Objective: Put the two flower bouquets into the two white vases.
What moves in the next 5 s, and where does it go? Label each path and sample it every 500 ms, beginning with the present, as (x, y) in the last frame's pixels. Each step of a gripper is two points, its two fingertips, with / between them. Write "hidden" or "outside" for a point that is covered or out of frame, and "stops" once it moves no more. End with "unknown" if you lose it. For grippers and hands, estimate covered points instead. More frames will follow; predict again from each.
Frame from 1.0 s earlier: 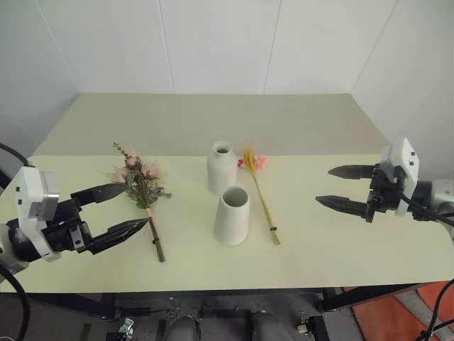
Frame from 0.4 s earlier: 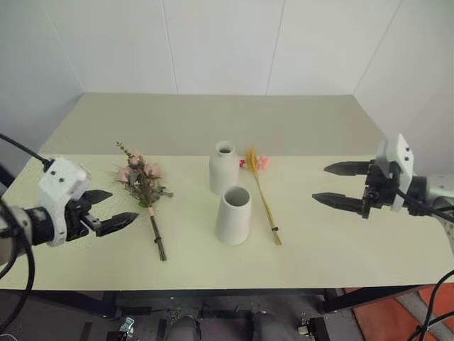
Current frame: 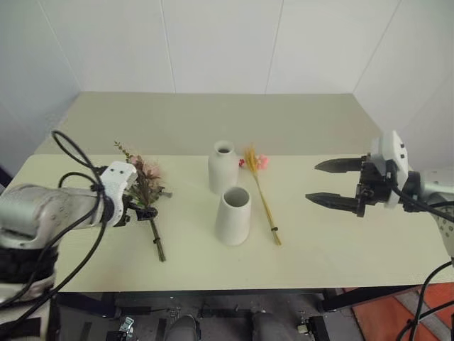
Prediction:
pink rose bouquet: (143, 195) (144, 190) (157, 41) (208, 35) (239, 51) (242, 74) (239, 84) (225, 80) (225, 80) (220, 81) (221, 81)
yellow wheat bouquet: (260, 190) (260, 190) (268, 193) (266, 192) (265, 192) (264, 191) (261, 190) (261, 190) (265, 185) (300, 83) (233, 77)
left gripper: (142, 193)/(157, 212) (138, 202)/(143, 207) (158, 70)/(164, 72) (210, 62)/(215, 64) (239, 76)/(245, 79) (221, 108)/(230, 119) (170, 144)/(189, 175) (167, 175)/(167, 223) (169, 174)/(169, 223) (174, 178)/(173, 221) (173, 178)/(171, 219)
right gripper: (314, 168)/(305, 195) (316, 166)/(311, 198) (315, 162)/(313, 194) (322, 162)/(314, 189) (326, 163)/(315, 187) (315, 165)/(303, 188) (284, 175)/(271, 192) (267, 189)/(251, 204) (267, 188)/(262, 194) (292, 101)/(288, 105) (230, 98)/(227, 102)

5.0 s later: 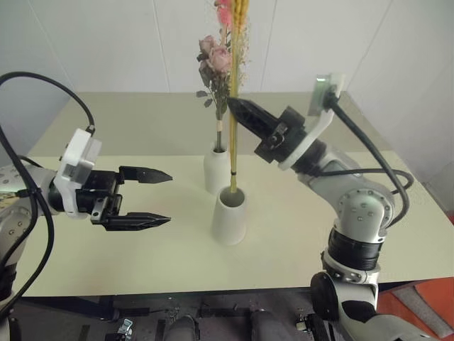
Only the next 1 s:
yellow wheat bouquet: (233, 77) (219, 117) (214, 149)
left gripper: (173, 178)/(171, 219) (173, 177)/(172, 217) (175, 171)/(175, 210)
right gripper: (230, 98)/(227, 102) (220, 144)/(215, 148) (262, 163)/(250, 183)

